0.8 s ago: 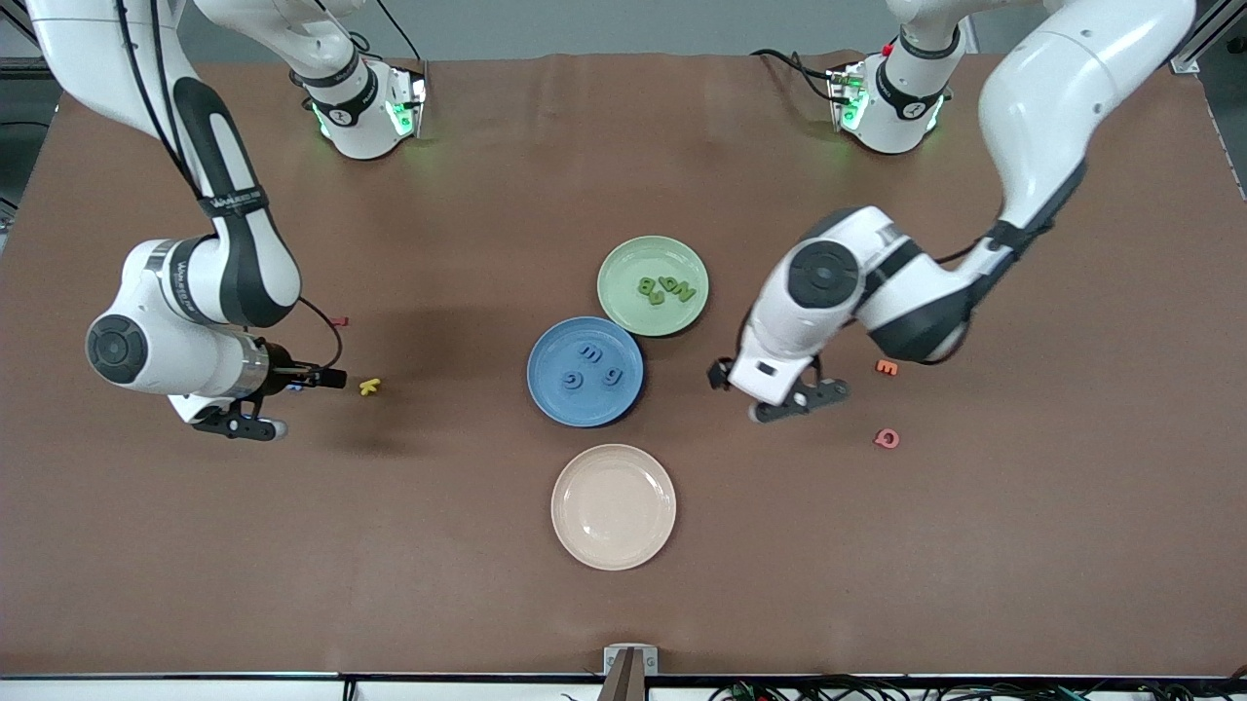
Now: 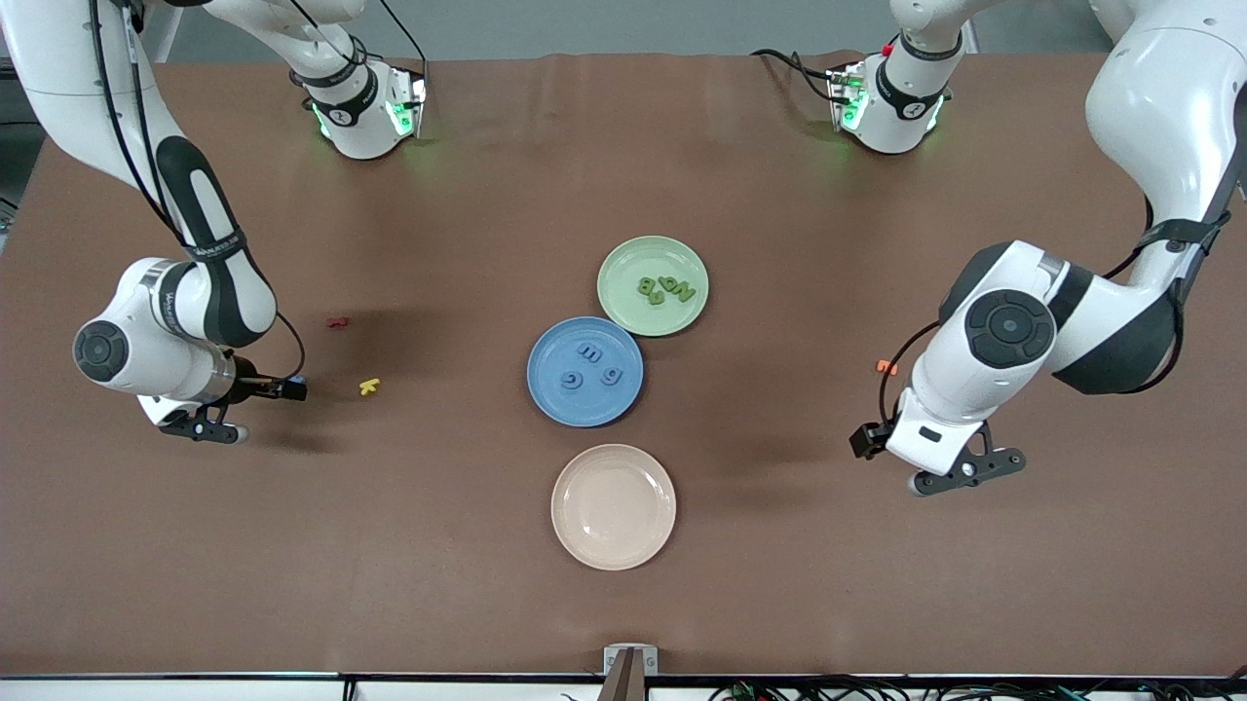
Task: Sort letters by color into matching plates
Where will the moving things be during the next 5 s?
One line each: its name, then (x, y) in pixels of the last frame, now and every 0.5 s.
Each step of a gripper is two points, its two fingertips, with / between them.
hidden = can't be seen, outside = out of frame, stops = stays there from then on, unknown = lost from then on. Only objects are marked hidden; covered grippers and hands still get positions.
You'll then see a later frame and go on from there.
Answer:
robot's left gripper: (870, 453)/(931, 437) (933, 448)/(1002, 433) (978, 422)/(1054, 411) (1041, 352)/(1123, 339) (1061, 257)/(1145, 249) (1047, 222)/(1131, 215) (1056, 210)/(1142, 206) stops
robot's right gripper: (257, 388)/(302, 395) (275, 386)/(309, 390) (284, 382)/(307, 385) (289, 383)/(302, 385) (292, 383)/(306, 384) (395, 369)/(411, 373) (543, 346)/(557, 350) (553, 351)/(566, 356) (542, 346)/(574, 356) (456, 286)/(512, 302) (234, 265)/(296, 268)

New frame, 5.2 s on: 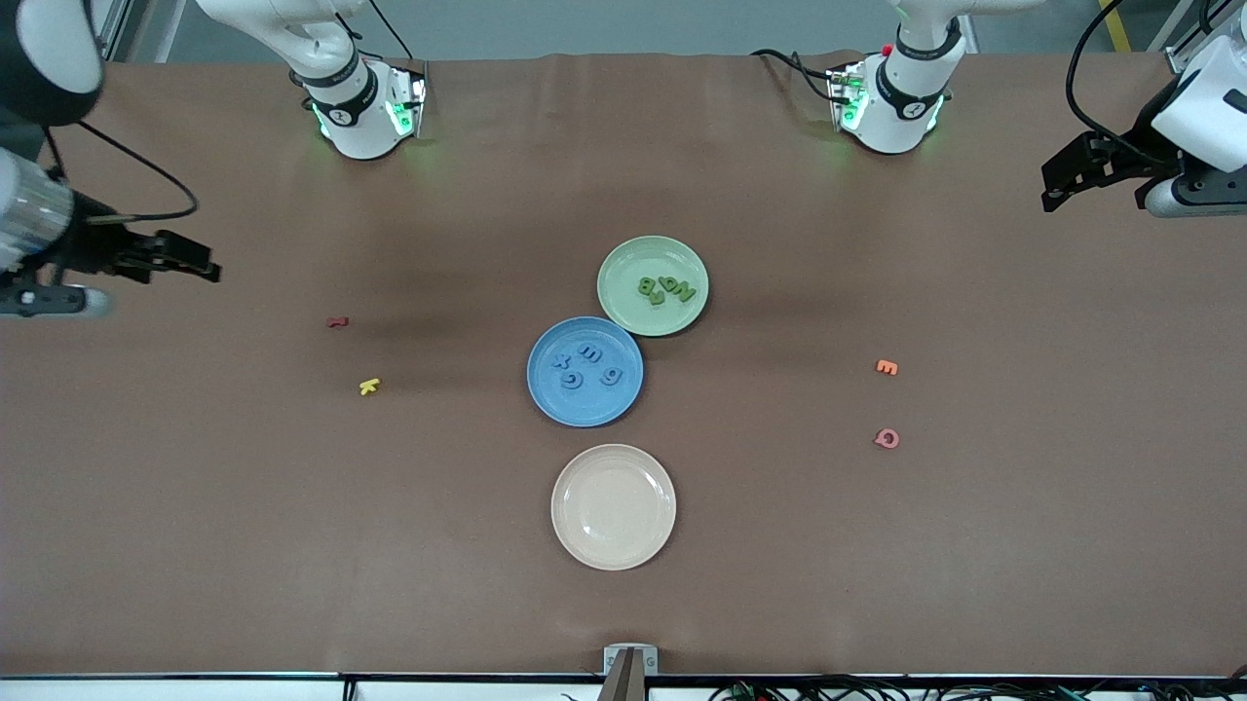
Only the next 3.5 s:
robot's right gripper: (158, 276)/(222, 275) (48, 280)/(127, 278) (35, 285)/(117, 284) (30, 289)/(112, 288) (5, 286)/(90, 285) outside/(83, 284) (5, 274)/(90, 274) (5, 272)/(89, 272)

